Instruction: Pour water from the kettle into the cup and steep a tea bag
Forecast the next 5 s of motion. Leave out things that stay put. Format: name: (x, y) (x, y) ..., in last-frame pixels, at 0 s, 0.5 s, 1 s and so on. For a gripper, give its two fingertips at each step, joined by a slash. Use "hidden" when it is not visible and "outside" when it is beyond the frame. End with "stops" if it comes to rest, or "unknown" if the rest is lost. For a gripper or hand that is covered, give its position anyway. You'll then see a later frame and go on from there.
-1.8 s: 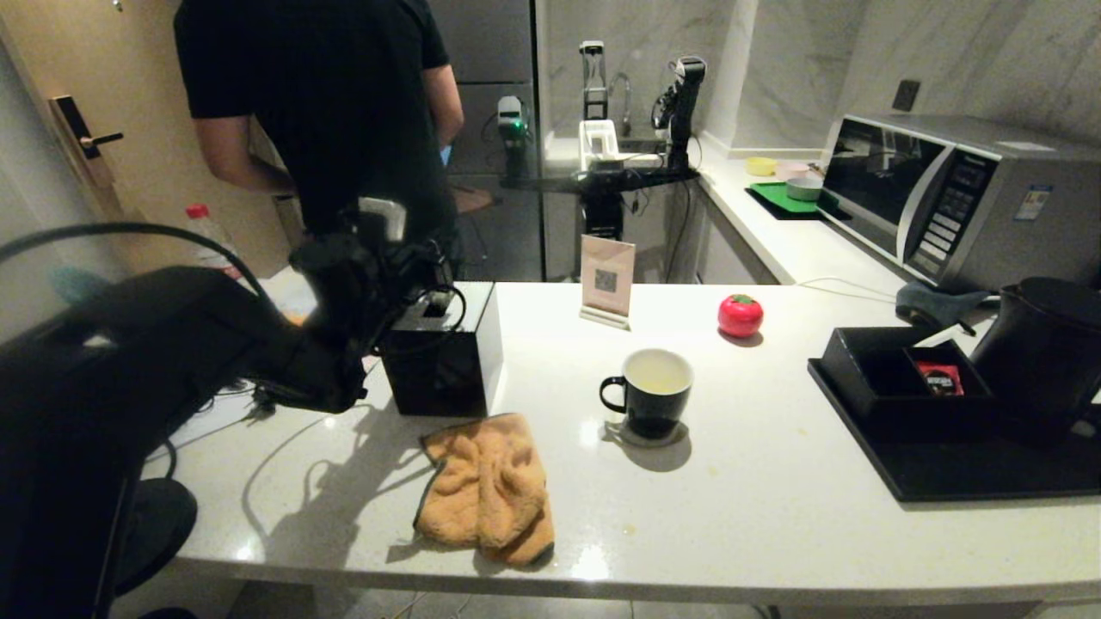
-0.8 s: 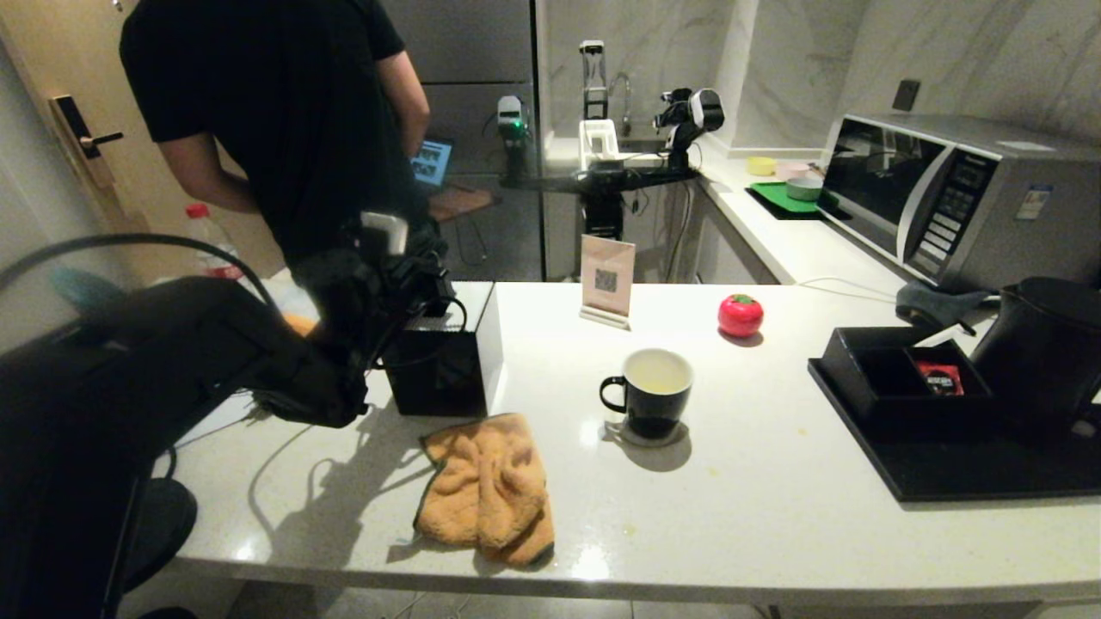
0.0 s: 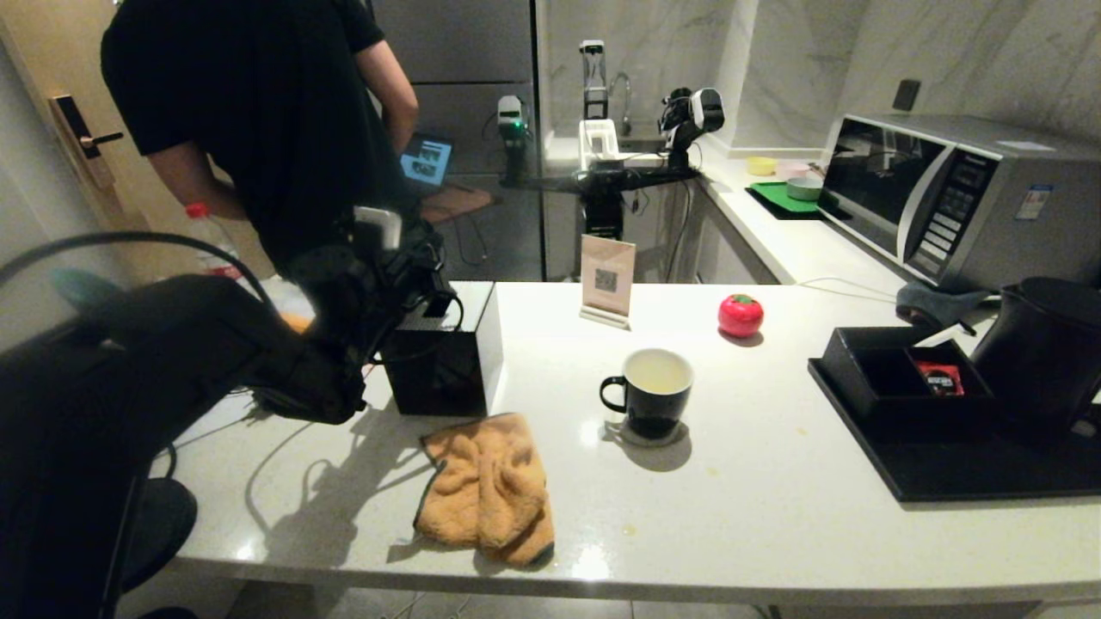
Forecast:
tea bag: hidden (418, 306) (426, 286) (435, 291) (439, 296) (437, 296) (435, 275) (447, 275) (441, 294) (436, 301) (425, 295)
robot's left gripper: (428, 231)/(430, 231) (419, 217)/(421, 217) (417, 204)/(419, 204) (416, 208)/(418, 209) (421, 230)/(423, 230) (413, 221)/(415, 221) (425, 199)/(427, 200) (425, 198)/(427, 199) (430, 231)/(432, 232) (430, 240)/(431, 241) (419, 221)/(420, 222)

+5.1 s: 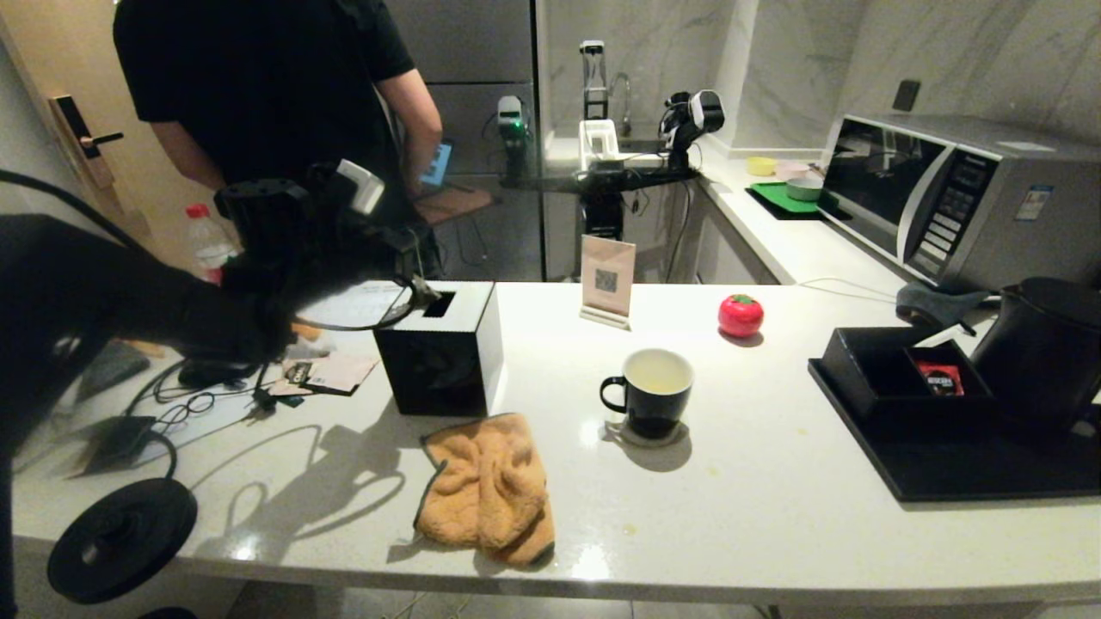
robot's left gripper: (418, 220)/(419, 221) (422, 227)/(424, 227) (440, 238)/(442, 238) (439, 250)/(440, 251) (423, 240)/(425, 240) (422, 240)/(424, 240) (428, 239)/(439, 245) (408, 236)/(447, 258) (387, 234)/(435, 268) (368, 216)/(422, 257) (358, 218)/(406, 269)

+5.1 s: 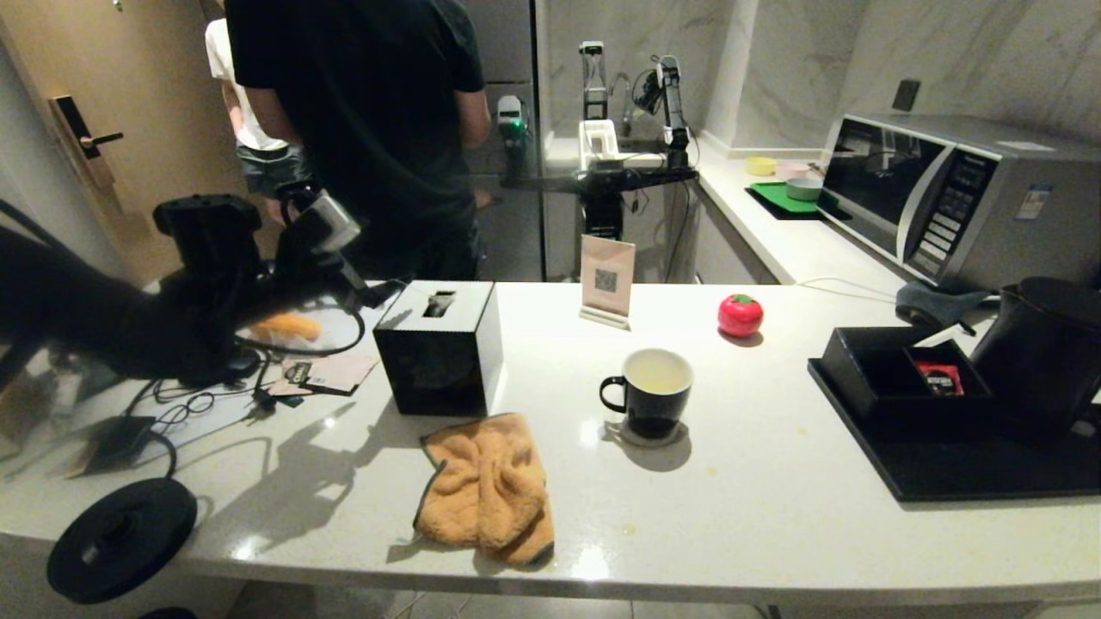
robot's left gripper: (358, 217)/(406, 269) (359, 230)/(402, 287) (357, 235)/(397, 295) (349, 239)/(389, 301) (347, 236)/(386, 299) (329, 225)/(377, 286) (304, 198)/(365, 248) (298, 228)/(330, 252) (285, 246)/(287, 247) (233, 374)/(235, 375) (180, 563)/(183, 564)

